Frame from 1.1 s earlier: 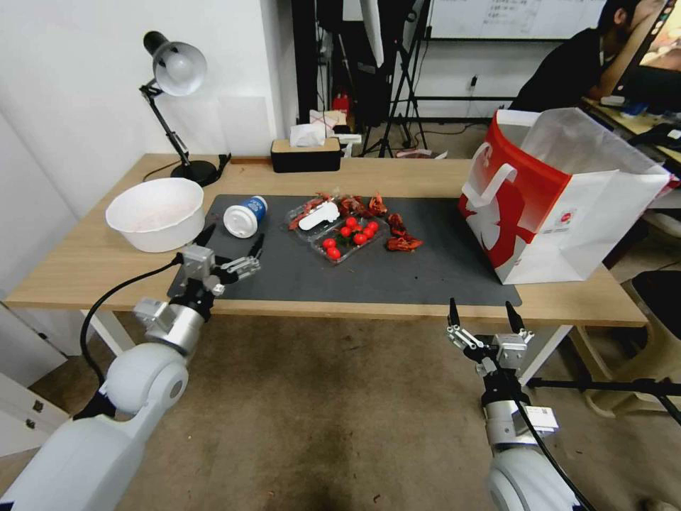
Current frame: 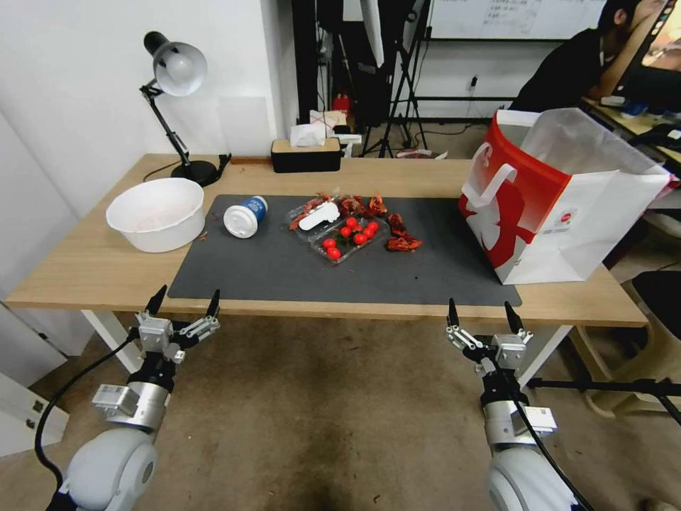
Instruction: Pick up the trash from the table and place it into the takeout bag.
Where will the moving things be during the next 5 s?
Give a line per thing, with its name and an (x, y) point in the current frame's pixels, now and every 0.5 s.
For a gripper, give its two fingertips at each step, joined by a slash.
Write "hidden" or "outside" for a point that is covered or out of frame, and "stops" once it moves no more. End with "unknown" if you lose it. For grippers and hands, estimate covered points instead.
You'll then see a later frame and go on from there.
blue and white paper cup: (246, 216) (246, 216) (246, 216) (246, 216) (246, 215) (247, 214) (247, 214) (252, 210) (292, 176) (402, 119) (488, 96)
robot's left gripper: (169, 286)/(218, 291) (168, 287)/(218, 291) (192, 257)/(239, 264) (207, 243)/(251, 251) (210, 229)/(251, 237) (224, 213)/(262, 219) (226, 212)/(262, 219) (234, 212)/(258, 218) (246, 198)/(269, 205) (303, 153)/(327, 165) (410, 104)/(436, 121)

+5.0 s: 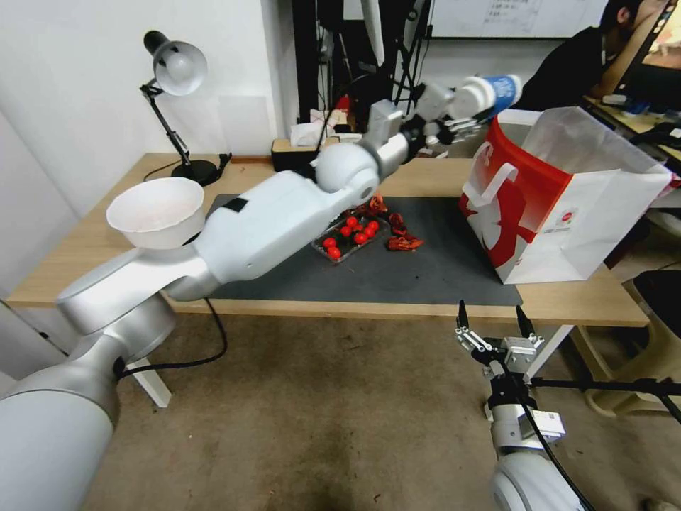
blue and white paper cup: (488, 96) (557, 103) hidden hidden hidden hidden hidden hidden hidden hidden hidden
robot's left gripper: (410, 104)/(436, 121) (515, 87)/(545, 107) (550, 117)/(581, 141) (536, 115)/(581, 148) (498, 99)/(542, 128) (361, 121)/(399, 142) (266, 171)/(305, 188) (224, 204)/(266, 218) (191, 231)/(237, 240) (181, 274)/(228, 278) (176, 283)/(224, 286)
robot's right gripper: (517, 306)/(464, 301) (518, 305)/(464, 300) (518, 303)/(464, 298) (518, 303)/(464, 298) (519, 303)/(465, 297) (518, 301)/(464, 296) (511, 299)/(457, 295) (504, 301)/(452, 298) stops

